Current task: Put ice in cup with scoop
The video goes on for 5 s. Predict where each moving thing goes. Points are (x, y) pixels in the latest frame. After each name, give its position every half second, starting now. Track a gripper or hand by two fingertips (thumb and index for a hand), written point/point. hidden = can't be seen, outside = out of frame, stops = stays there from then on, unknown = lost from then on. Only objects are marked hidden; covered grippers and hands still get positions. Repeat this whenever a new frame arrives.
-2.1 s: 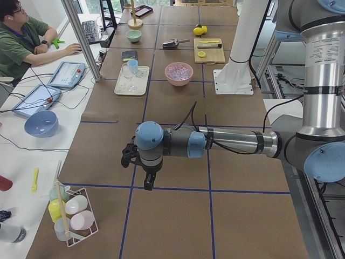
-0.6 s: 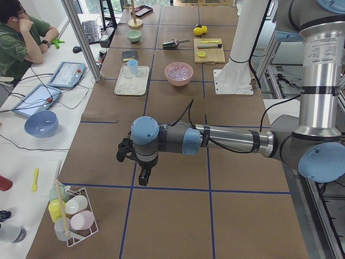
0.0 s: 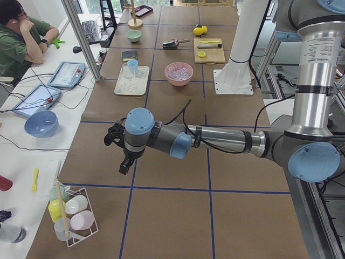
hand on the left: (22, 21)/(20, 16) (23, 22)/(23, 17) (24, 22)/(25, 17) (25, 22)/(26, 17) (27, 21)/(27, 16) (29, 20)/(27, 15) (20, 22)/(19, 15) (17, 24)/(17, 15) (20, 22)/(19, 13) (25, 18)/(23, 11) (22, 20)/(19, 14)
robot's left gripper: (125, 168)/(136, 151) (125, 143)/(139, 133) (135, 117)/(150, 112) (148, 98)/(161, 96) (166, 90)/(178, 89) (170, 88)/(182, 88) (172, 89)/(184, 89) (173, 86)/(185, 86) stops
robot's right gripper: (173, 5)/(172, 1) (173, 7)/(172, 3) (173, 8)/(172, 4) (173, 8)/(172, 4) (173, 8)/(172, 4) (173, 8)/(172, 4) (173, 8)/(172, 4) (173, 8)/(172, 4) (172, 8)/(171, 4) (174, 15)/(173, 11) (178, 27)/(177, 23)

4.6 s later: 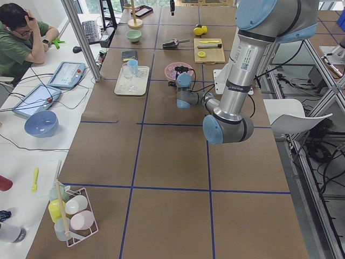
metal scoop: (174, 44) (174, 44) (174, 44) (174, 44) (174, 44) (172, 41) (170, 38) (168, 37) (167, 37) (166, 38) (173, 42)
hand on the left: (26, 18)/(24, 11) (22, 20)/(19, 14) (17, 22)/(14, 17) (13, 25)/(9, 21) (9, 32)/(5, 26) (11, 31)/(6, 26) (12, 31)/(7, 27) stops
robot's right gripper: (174, 16)/(173, 13) (179, 28)/(178, 24) (185, 40)/(185, 35) (188, 44)/(188, 39) (189, 45)/(188, 42) (188, 44)/(188, 42) (187, 40)/(186, 39) (184, 35)/(183, 34) (182, 35)/(181, 34) (181, 34)/(180, 33) (188, 33)/(186, 32)

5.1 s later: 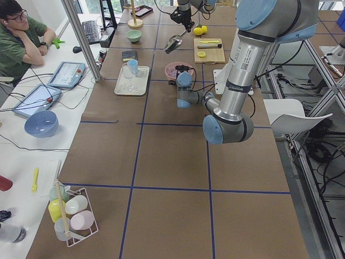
metal scoop: (175, 43) (179, 47) (183, 51) (187, 54) (187, 57) (187, 60) (186, 63) (183, 65) (181, 66) stops
robot's right gripper: (190, 33)/(188, 32) (197, 34)/(195, 32) (200, 36)/(198, 35) (201, 40)/(199, 39) (201, 42)/(199, 40) (202, 44)/(200, 42) (201, 48)/(199, 46) (197, 52)/(195, 51) (195, 55)/(193, 54) stops

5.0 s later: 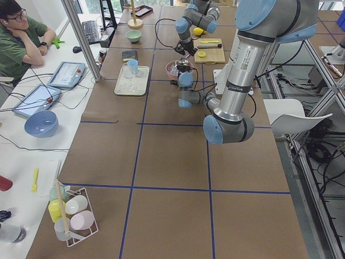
metal scoop: (179, 64) (178, 60) (176, 55) (170, 51) (158, 47) (146, 44) (143, 46) stops
robot's right gripper: (194, 56)/(192, 55) (194, 57)/(192, 56) (194, 54)/(191, 53) (189, 45)/(187, 44) (179, 41)/(177, 40) (166, 40)/(165, 39) (161, 44)/(160, 42) (160, 46)/(159, 44) (160, 44)/(160, 42) (163, 40)/(162, 39) (162, 38)/(161, 37)

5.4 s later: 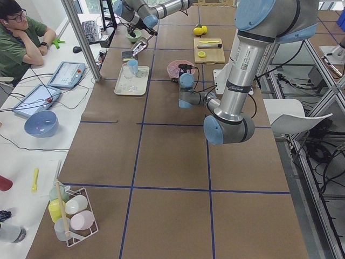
metal scoop: (141, 46) (141, 46) (141, 46) (144, 38) (147, 29) (151, 22) (159, 27) (168, 31) (171, 35) (172, 40) (173, 43)
robot's right gripper: (159, 35)/(158, 34) (158, 35)/(157, 34) (158, 36)/(157, 34) (158, 36)/(157, 34) (159, 29)/(158, 28) (171, 21)/(171, 19) (182, 23)/(182, 22) (187, 32)/(187, 31) (191, 38)/(191, 37) (190, 42)/(190, 41) (190, 44)/(190, 43)

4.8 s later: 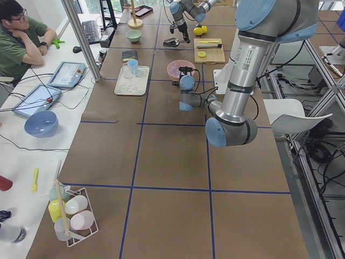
hand on the left: (15, 32)/(8, 29) (15, 32)/(8, 29) (14, 32)/(8, 29) (14, 32)/(7, 29) (10, 35)/(5, 34) (5, 42)/(2, 44) (2, 47)/(2, 51) (5, 51)/(8, 54) (6, 53)/(11, 55) stops
robot's left gripper: (177, 83)/(189, 84) (177, 83)/(189, 84) (177, 83)/(189, 84) (176, 83)/(188, 84) (171, 87)/(184, 88) (158, 95)/(172, 95) (147, 105)/(161, 103) (128, 111)/(142, 109) (117, 124)/(132, 120) (106, 142)/(121, 135) (109, 182)/(123, 168)
robot's right gripper: (190, 44)/(190, 43) (190, 45)/(190, 43) (190, 46)/(189, 42) (181, 40)/(181, 34) (169, 22)/(168, 16) (167, 11)/(165, 6) (171, 8)/(169, 3) stops

